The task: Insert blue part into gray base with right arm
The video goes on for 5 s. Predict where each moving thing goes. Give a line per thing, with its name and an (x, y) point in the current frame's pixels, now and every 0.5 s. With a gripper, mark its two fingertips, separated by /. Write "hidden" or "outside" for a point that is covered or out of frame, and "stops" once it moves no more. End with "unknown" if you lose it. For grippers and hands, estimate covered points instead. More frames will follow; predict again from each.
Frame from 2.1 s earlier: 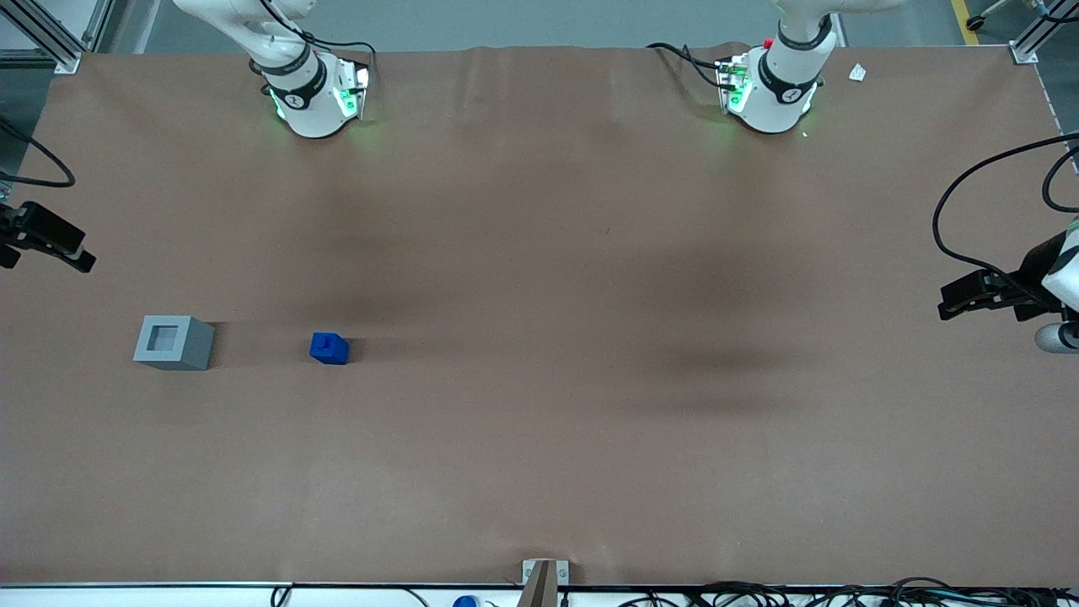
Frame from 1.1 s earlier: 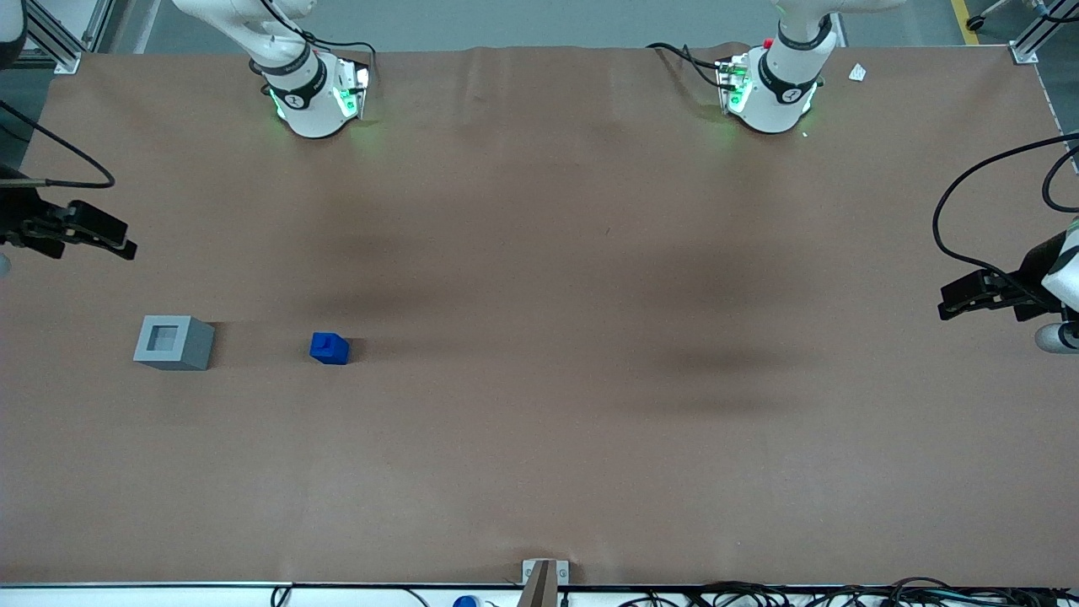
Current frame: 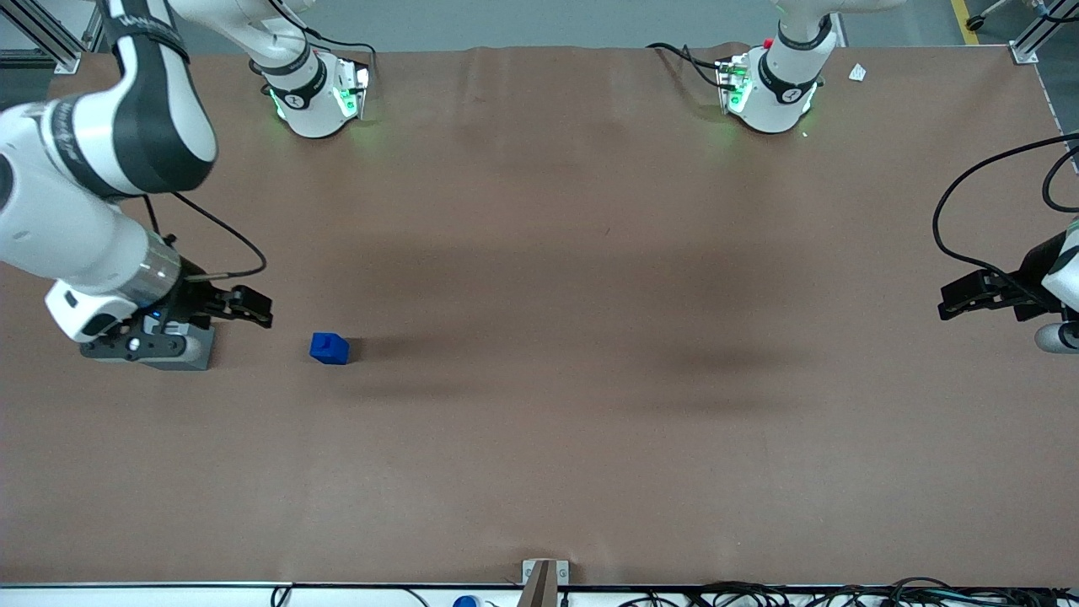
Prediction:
blue part: (330, 347) (330, 347) (330, 347) (330, 347) (330, 347) (330, 347) (330, 348) (327, 349) (312, 347) (237, 342) (181, 338)
gripper: (212, 324)/(268, 322) (270, 354)/(322, 354) (285, 352)/(333, 354) (293, 350)/(338, 351) (297, 349)/(341, 350) (301, 349)/(342, 350) (305, 349)/(341, 350) (313, 350)/(336, 351) (295, 350)/(319, 351) (201, 345)/(226, 349) (140, 336)/(165, 338)

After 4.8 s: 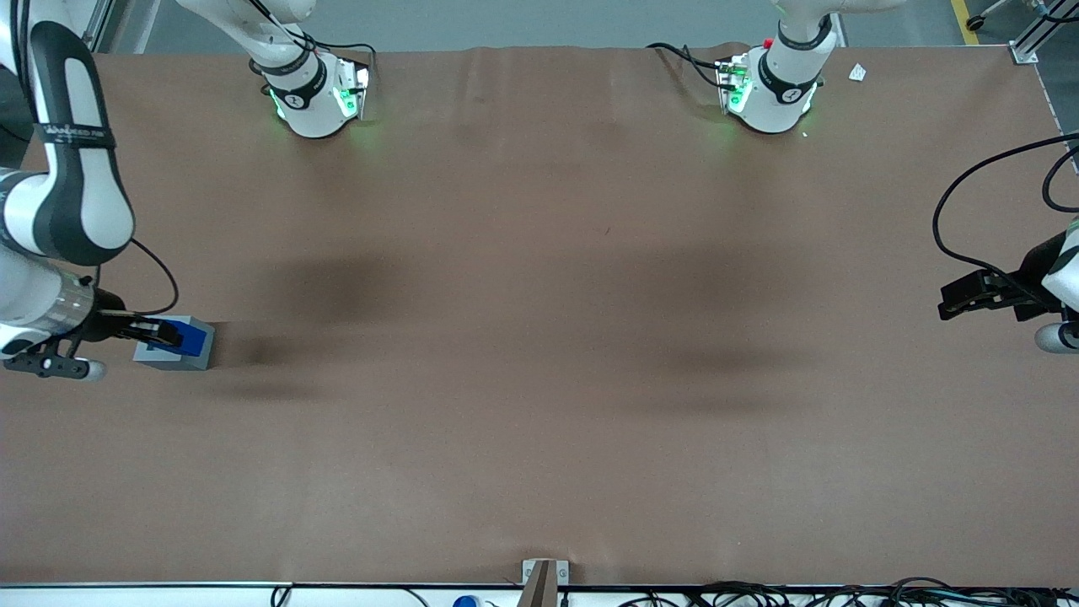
blue part: (185, 339) (172, 337) (158, 335) (145, 334) (149, 335) stops
gripper: (154, 339)/(179, 342) (123, 333)/(149, 333) (113, 331)/(138, 331) (116, 335)/(140, 336) (120, 337)/(144, 338) (121, 336)/(145, 337) (124, 336)/(148, 337) stops

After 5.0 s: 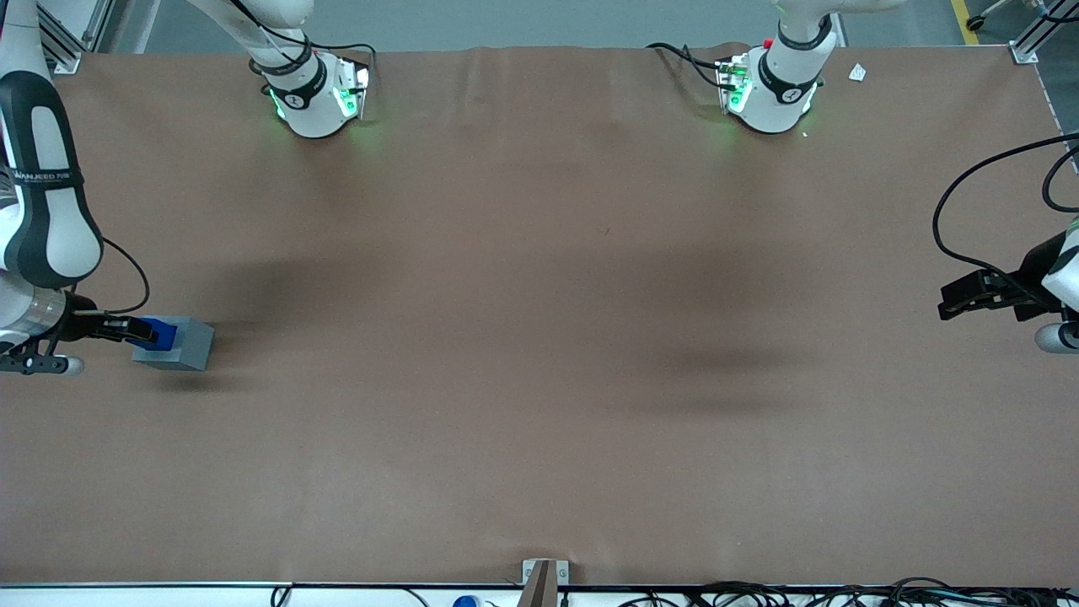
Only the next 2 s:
gripper: (124, 338)/(156, 339) (103, 349)/(151, 348) (104, 344)/(156, 342) (115, 331)/(170, 331) (81, 305)/(143, 303)

